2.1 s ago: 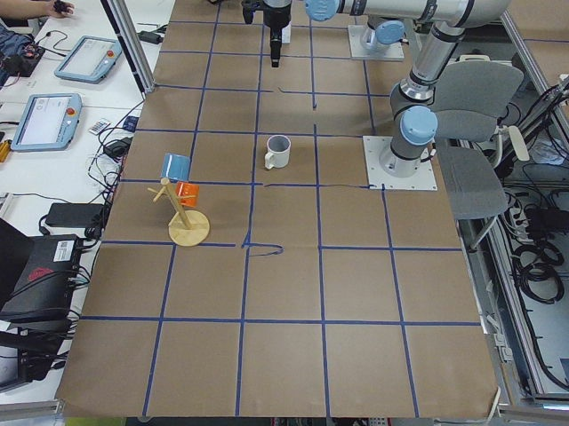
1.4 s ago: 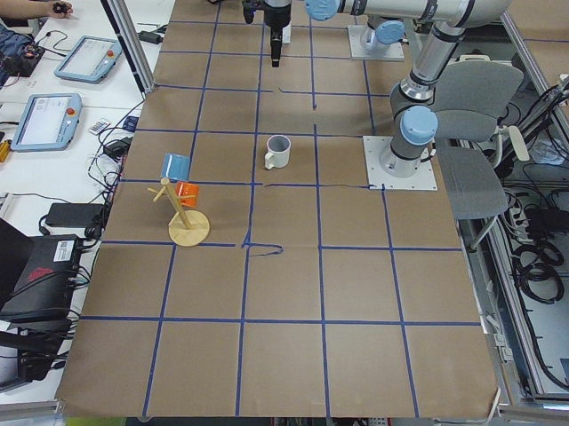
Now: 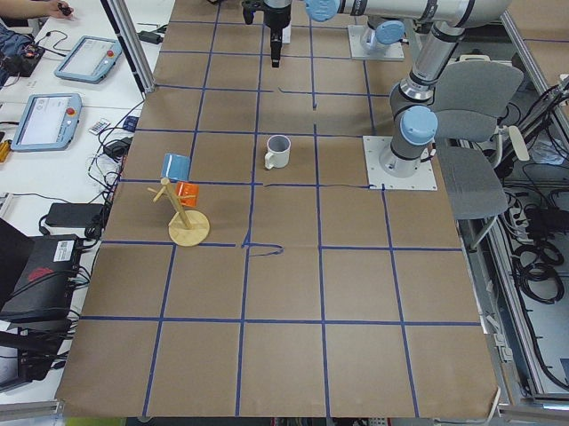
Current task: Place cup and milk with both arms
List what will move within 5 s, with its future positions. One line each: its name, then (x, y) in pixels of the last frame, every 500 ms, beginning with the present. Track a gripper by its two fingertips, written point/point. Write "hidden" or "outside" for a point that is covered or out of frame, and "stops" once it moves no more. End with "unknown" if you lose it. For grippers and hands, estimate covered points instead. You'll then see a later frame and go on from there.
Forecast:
white mug: (278, 152) (278, 152) (278, 152) (278, 152) (278, 152) (278, 152) (278, 152) (278, 152) (278, 152) (277, 136) (279, 109)
left gripper: (275, 67)/(276, 63) (275, 68)/(276, 64) (275, 68)/(276, 64) (277, 73)/(278, 68) (279, 77)/(280, 72) (277, 101)/(277, 96) (274, 131)/(273, 125) (276, 137)/(275, 131) (277, 143)/(277, 137) (277, 129)/(276, 124) (279, 102)/(278, 98)

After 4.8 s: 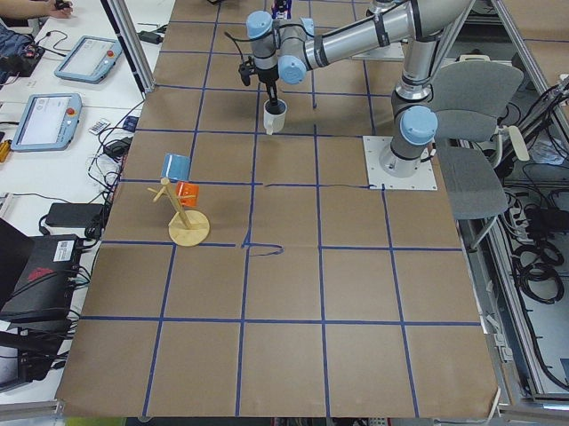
white mug: (275, 116) (285, 98) (295, 80) stops
blue and white milk carton: (281, 20) (279, 20) (276, 21) (276, 24) (277, 29) (284, 41) (292, 50) (294, 56) stops
left gripper: (275, 109)/(274, 105) (285, 90)/(284, 86) (295, 72)/(294, 68) (298, 75)/(297, 71) (292, 65)/(291, 60) (282, 58)/(281, 54) (275, 59)/(275, 55) (268, 59)/(268, 54) stops
right gripper: (281, 4)/(281, 1) (278, 6)/(278, 2) (276, 7)/(276, 3) (275, 10)/(275, 6) (276, 16)/(276, 12) (283, 27)/(283, 23) (291, 37)/(291, 32) (294, 43)/(294, 37) outside outside outside

